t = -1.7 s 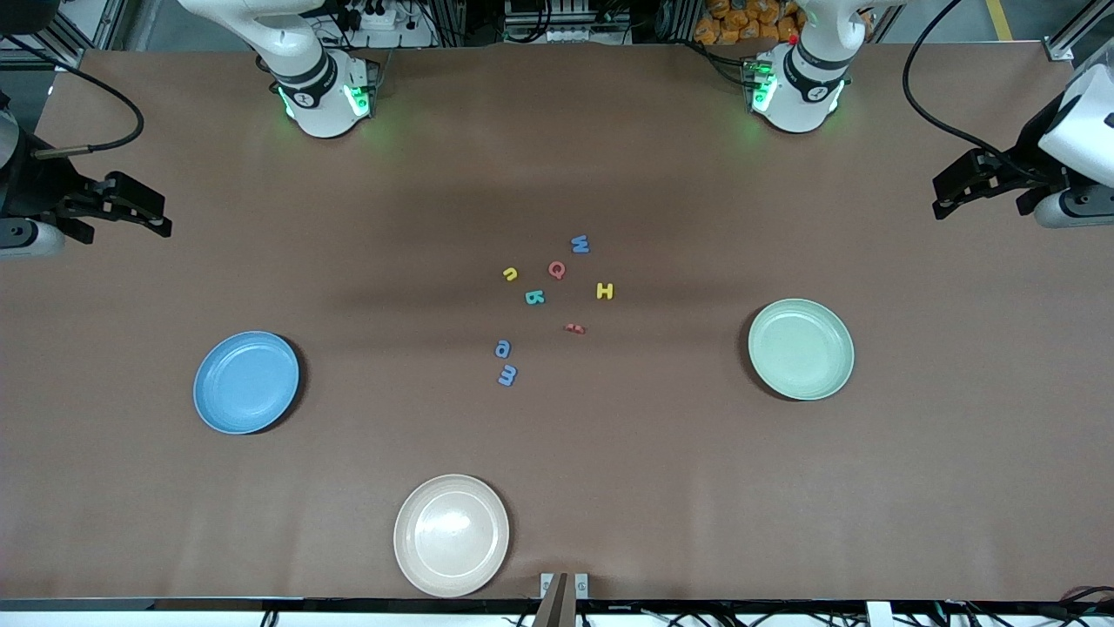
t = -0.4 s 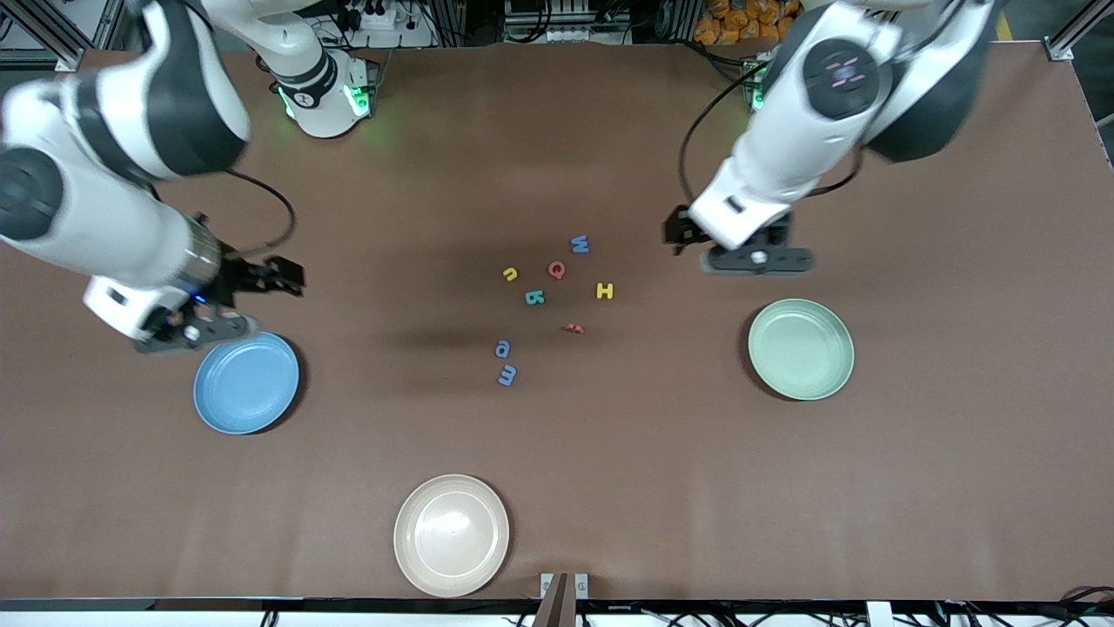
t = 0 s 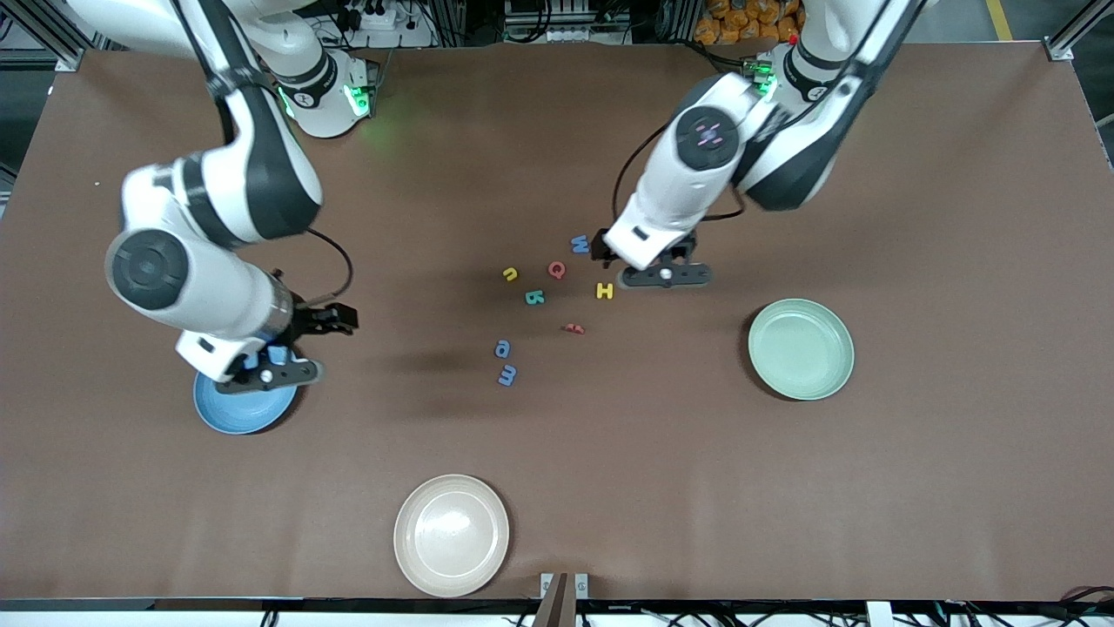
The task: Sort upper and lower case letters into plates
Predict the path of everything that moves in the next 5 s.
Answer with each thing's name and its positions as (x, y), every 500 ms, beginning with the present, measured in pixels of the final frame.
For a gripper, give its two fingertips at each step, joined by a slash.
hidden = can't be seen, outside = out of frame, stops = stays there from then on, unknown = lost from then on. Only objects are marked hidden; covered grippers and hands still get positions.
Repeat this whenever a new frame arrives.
robot's left gripper: (604, 265)/(656, 262) (589, 274)/(634, 273) (589, 292)/(630, 291) (588, 295)/(627, 295) (589, 293)/(620, 292) (611, 312)/(627, 311) (717, 340)/(735, 338) (800, 356)/(818, 354) (811, 354)/(829, 352) (789, 352)/(833, 349) (697, 330)/(747, 331)
robot's right gripper: (293, 339)/(349, 330) (346, 339)/(399, 336) (401, 333)/(451, 334) (453, 324)/(500, 330) (460, 334)/(504, 344) (473, 338)/(516, 348) (478, 337)/(522, 345) (482, 339)/(522, 347) (496, 347)/(510, 349) (470, 353)/(483, 355) (370, 358)/(383, 357)

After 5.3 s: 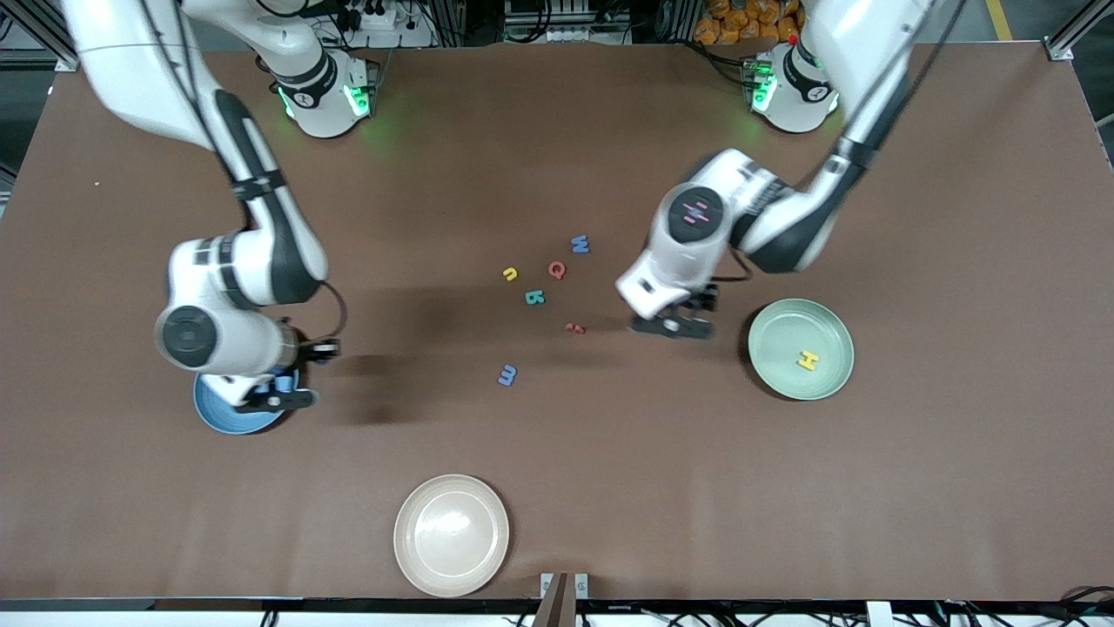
robot's left gripper: (637, 304)/(686, 309) (550, 272)/(594, 288) (527, 271)/(559, 300) (523, 267)/(542, 303) (530, 281)/(544, 315) (527, 283)/(540, 315) (529, 296)/(534, 308) (552, 312)/(560, 323) (664, 346)/(677, 356) (739, 351)/(753, 356) (796, 357)/(810, 359)
robot's right gripper: (310, 355)/(324, 354) (239, 359)/(253, 356) (233, 364)/(267, 357) (235, 365)/(282, 355) (238, 365)/(284, 355) (238, 366)/(284, 356) (239, 367)/(286, 357) (256, 374)/(303, 366) (343, 373)/(390, 380) (428, 361)/(471, 379) (486, 358)/(525, 379)

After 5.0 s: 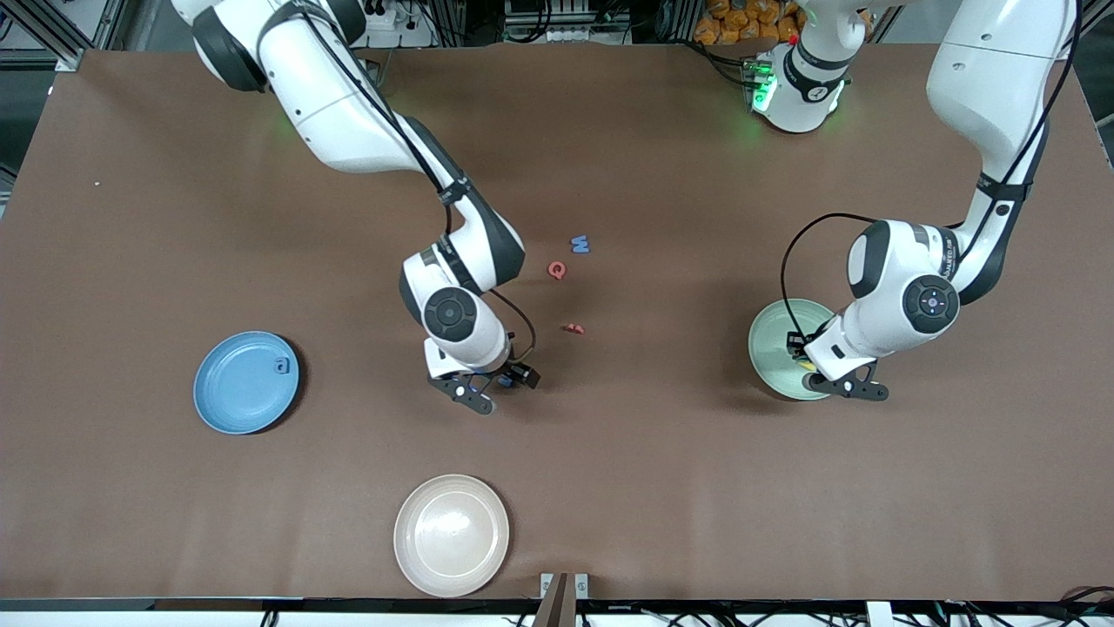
blue lowercase m: (507, 374) hidden hidden hidden hidden hidden hidden (254, 371) (254, 371) hidden (254, 371)
robot's left gripper: (795, 357)/(809, 359) (794, 351)/(825, 356) (786, 338)/(836, 348) (704, 301)/(754, 312) (616, 253)/(665, 256) (572, 237)/(617, 235) (559, 233)/(601, 227) (556, 241)/(597, 233) (560, 250)/(598, 244) (569, 253)/(586, 250) (597, 282)/(614, 279)
robot's right gripper: (486, 358)/(525, 379) (491, 362)/(529, 382) (485, 365)/(522, 383) (499, 374)/(511, 380) (458, 381)/(470, 385) (355, 380)/(369, 381) (271, 364)/(285, 362) (229, 370)/(259, 361) (252, 373)/(298, 358) (303, 363)/(350, 352) (336, 352)/(382, 344)

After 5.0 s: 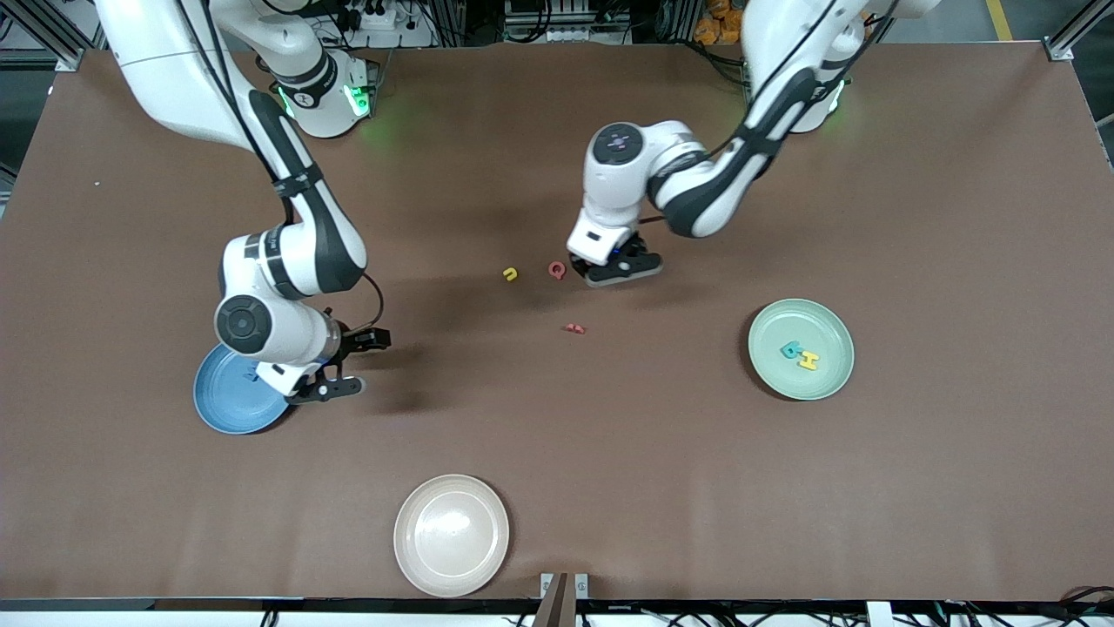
robot's left gripper: (597, 282)/(613, 278) (691, 315)/(709, 311) (784, 340)/(803, 338) (802, 343)/(821, 341) (795, 347)/(839, 345) (792, 352)/(843, 348) (790, 353)/(840, 348) (790, 353)/(841, 348) (790, 354)/(840, 349) (735, 345)/(787, 349) (653, 316)/(702, 323)
robot's right gripper: (336, 352)/(382, 344) (407, 332)/(451, 317) (500, 297)/(543, 278) (539, 327)/(566, 291) (563, 341)/(580, 300) (565, 346)/(579, 306) (566, 347)/(576, 315) (573, 335)/(574, 331) (562, 349)/(564, 345) (456, 386)/(459, 381) (333, 398)/(338, 393)

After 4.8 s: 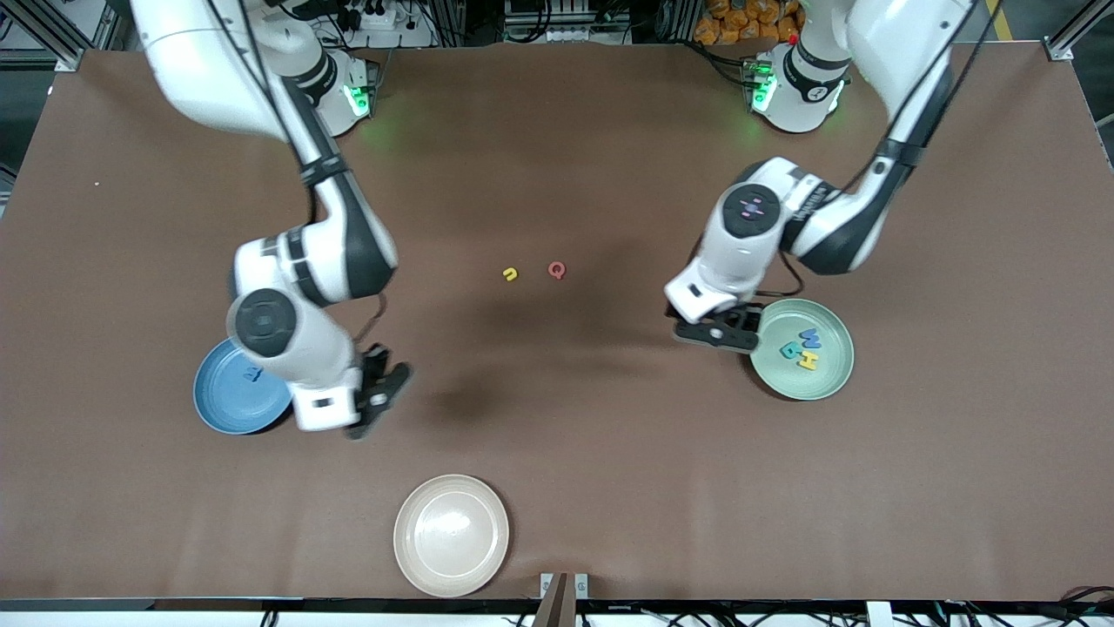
red letter Q: (557, 270) (557, 270) hidden hidden hidden hidden hidden hidden hidden (773, 367) (773, 367)
robot's left gripper: (683, 326)/(733, 335) (600, 295)/(647, 297) (559, 270)/(602, 268) (541, 264)/(580, 263) (537, 266)/(574, 266) (545, 269)/(565, 268) (563, 297)/(580, 296) (666, 345)/(686, 341) (757, 349)/(777, 349) (786, 347)/(822, 346) (808, 338)/(867, 337)
robot's right gripper: (374, 395)/(378, 390) (284, 387)/(289, 383) (232, 376)/(239, 373) (219, 376)/(257, 361) (231, 380)/(277, 360) (242, 377)/(287, 359) (267, 367)/(313, 353) (328, 357)/(372, 337) (417, 322)/(460, 303) (489, 278)/(529, 259) (488, 268)/(526, 250)

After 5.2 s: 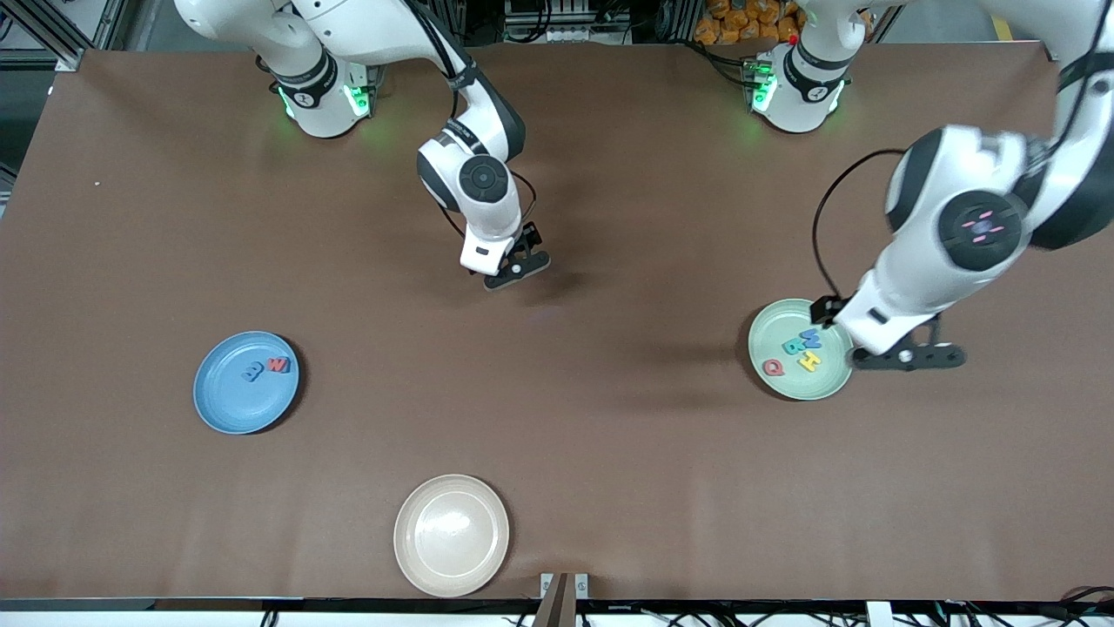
robot's left gripper: (826, 324)/(888, 322) (864, 287)/(928, 280) (878, 256)/(946, 250) (913, 243)/(984, 234) (907, 237)/(980, 228) (915, 226)/(989, 217) (921, 224)/(996, 214) (924, 224)/(998, 215) (914, 225)/(989, 217) stops
robot's right gripper: (485, 270)/(524, 252) (488, 279)/(527, 264) (489, 281)/(528, 266) (492, 278)/(531, 263) (502, 278)/(525, 269) (509, 278)/(521, 273) (467, 302)/(480, 299) (366, 334)/(380, 334) (245, 355)/(260, 355) (204, 364)/(236, 364) (174, 342)/(225, 332)

